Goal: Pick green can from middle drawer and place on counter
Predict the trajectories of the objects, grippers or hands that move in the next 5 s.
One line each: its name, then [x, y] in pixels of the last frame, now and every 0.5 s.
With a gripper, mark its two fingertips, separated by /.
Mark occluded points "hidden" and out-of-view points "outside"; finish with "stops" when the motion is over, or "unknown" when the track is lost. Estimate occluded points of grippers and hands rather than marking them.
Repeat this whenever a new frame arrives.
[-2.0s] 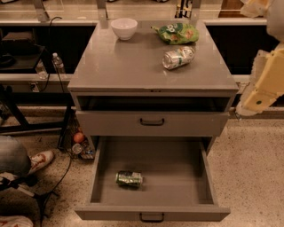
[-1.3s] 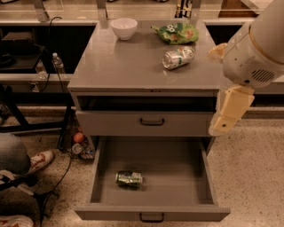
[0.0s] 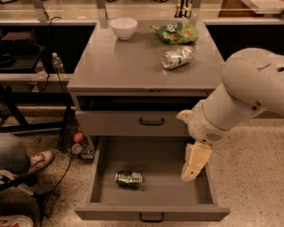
robot gripper with yellow fingers: [186, 178]/[179, 116] [165, 181]/[163, 126] [144, 184]/[148, 136] [143, 182]/[147, 134] [140, 182]/[146, 137] [136, 184]/[143, 142] [130, 189]/[139, 149] [126, 194]/[134, 156] [124, 199]/[131, 163] [124, 194]/[130, 169] [127, 188]/[133, 166]

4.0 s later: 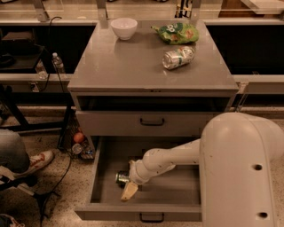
green soda can: [129, 179] [127, 180] [131, 175] [136, 168] [142, 161] [142, 158] [143, 147] [144, 138] [144, 127] [143, 112] [142, 101]
robot gripper with yellow fingers: [124, 199]/[131, 163] [124, 194]/[130, 169] [127, 188]/[133, 166] [133, 180]/[138, 160] [138, 172]/[144, 153] [138, 168]/[144, 148] [140, 158]/[145, 137] [142, 150]/[146, 126] [142, 139]/[146, 115] [141, 125]/[145, 100] [140, 114]/[144, 89]

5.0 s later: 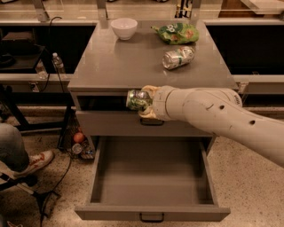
green soda can: [142, 101] [140, 93] [136, 79] [133, 68] [130, 64] [129, 65] [127, 65] [127, 64] [127, 63] [128, 66] [127, 68]
robot gripper with yellow fingers: [140, 114]/[144, 89] [138, 106]/[141, 80] [136, 92]/[137, 67] [133, 80]/[131, 56] [131, 75]/[126, 53] [129, 76]/[125, 53] [128, 77]/[124, 54] [127, 75]/[124, 53] [126, 74]/[125, 54] [126, 76]/[125, 56] [128, 77]/[127, 52]

